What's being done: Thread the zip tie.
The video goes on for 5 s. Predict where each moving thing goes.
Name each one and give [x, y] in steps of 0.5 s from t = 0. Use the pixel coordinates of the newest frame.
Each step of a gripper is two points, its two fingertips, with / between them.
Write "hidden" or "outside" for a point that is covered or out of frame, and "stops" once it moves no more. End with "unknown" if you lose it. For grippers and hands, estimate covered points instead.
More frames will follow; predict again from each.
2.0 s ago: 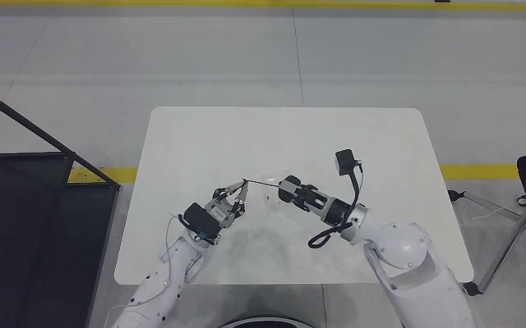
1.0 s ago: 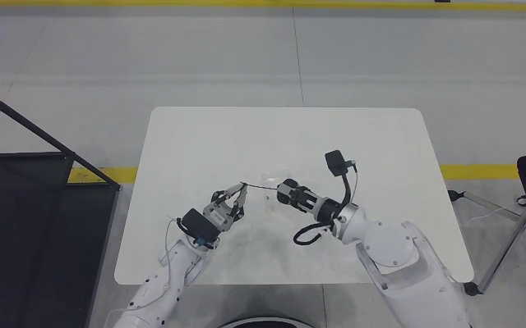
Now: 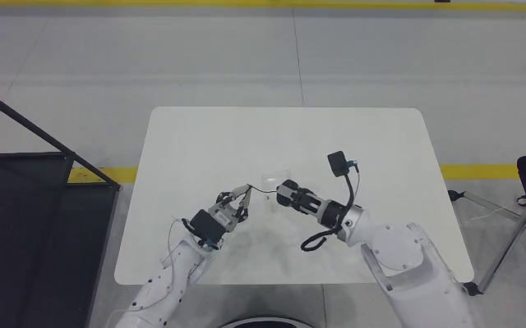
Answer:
robot's left gripper: [251, 184]/[251, 185] [252, 184]/[252, 185] [246, 184]/[247, 184] [245, 182]/[246, 182] [247, 180]/[247, 180] [251, 181]/[252, 181] [253, 184]/[253, 184] [255, 186]/[256, 187] [259, 190]/[260, 190] stops
robot's right gripper: [278, 187]/[278, 187] [280, 187]/[281, 187] [277, 185]/[284, 190] [277, 192]/[282, 195] [274, 198]/[279, 199] [272, 195]/[275, 196] [274, 197]/[274, 198] [274, 200]/[274, 200] stops

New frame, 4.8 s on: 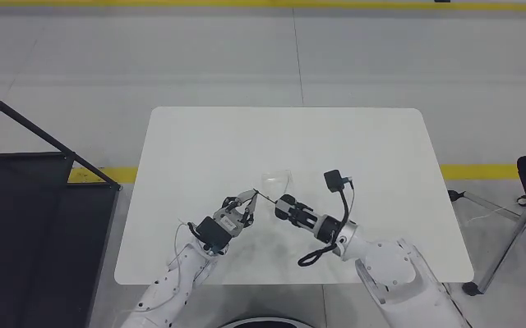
black zip tie: [268, 198] [270, 196] [272, 193] [271, 191] [270, 193] [270, 197] [270, 201] [269, 199] [265, 194] [261, 192] [256, 190]
robot's right gripper: [276, 201]/[276, 201] [277, 200]/[277, 200] [281, 191]/[281, 191] [278, 191]/[278, 191] [278, 192]/[279, 192] [278, 194]/[278, 194] [277, 195]/[278, 195] [295, 195]/[302, 200] [302, 194]/[306, 201] [315, 210]/[306, 200] [305, 215]/[299, 204]

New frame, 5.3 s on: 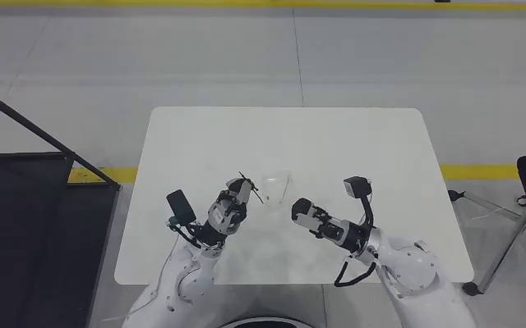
black zip tie: [253, 189] [259, 190] [260, 189] [260, 189] [261, 189] [261, 189] [261, 185] [262, 177] [268, 195] [272, 206] [271, 212]
robot's left gripper: [248, 178]/[248, 178] [254, 180]/[254, 180] [255, 179]/[255, 179] [255, 180]/[255, 180] [256, 181]/[256, 181] [257, 181]/[257, 182] [251, 177]/[265, 192] [255, 183]/[267, 198] [235, 178]/[244, 199] [236, 182]/[240, 207] [256, 195]/[235, 210]
robot's right gripper: [297, 218]/[295, 206] [286, 218]/[283, 202] [266, 201]/[269, 194] [265, 201]/[267, 196] [264, 199]/[266, 196] [265, 198]/[265, 197] [267, 198]/[267, 198] [275, 195]/[275, 195] [280, 209]/[280, 209] [290, 222]/[290, 222] [289, 228]/[289, 228]

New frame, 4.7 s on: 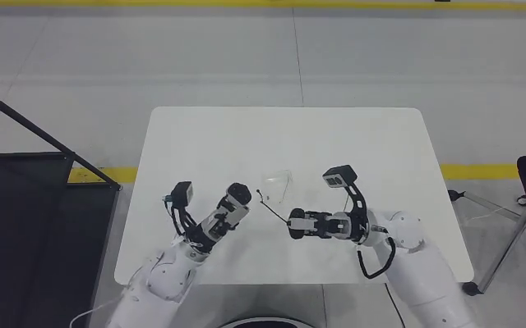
black zip tie: [270, 209] [271, 213] [265, 212] [265, 211] [264, 211] [266, 212] [278, 214] [286, 213] [286, 211] [276, 212] [266, 218]
robot's left gripper: [243, 186]/[244, 210] [256, 201]/[217, 206] [258, 209]/[233, 207] [259, 209]/[239, 208] [255, 209]/[248, 208] [252, 210]/[251, 210] [259, 213]/[259, 213] [263, 216]/[263, 216] [262, 215]/[262, 215] [262, 209]/[248, 210] [229, 197]/[204, 214]
robot's right gripper: [287, 223]/[287, 223] [292, 228]/[292, 228] [286, 226]/[285, 226] [283, 225]/[283, 225] [282, 224]/[282, 225] [288, 221]/[287, 221] [304, 217]/[304, 217] [315, 211]/[314, 211] [319, 207]/[318, 207] [302, 215]/[302, 215] [283, 234]/[283, 234]

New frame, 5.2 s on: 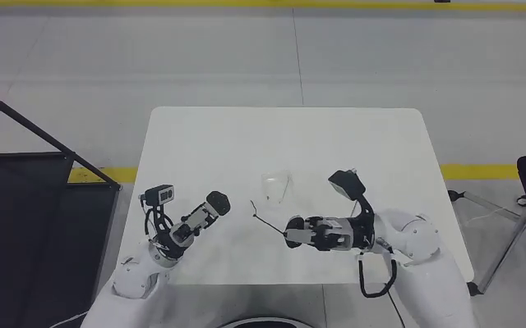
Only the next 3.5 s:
black zip tie: [264, 221] [269, 206] [284, 187] [288, 181] [286, 183] [283, 184] stops
robot's left gripper: [225, 196]/[202, 212] [218, 185]/[192, 192] [213, 183]/[184, 188] stops
robot's right gripper: [284, 234]/[284, 233] [274, 222]/[274, 222] [294, 195]/[295, 195] [284, 200]/[284, 200] [277, 203]/[280, 201] [271, 204]/[281, 197] [268, 197]/[313, 175] [309, 180]/[370, 162]

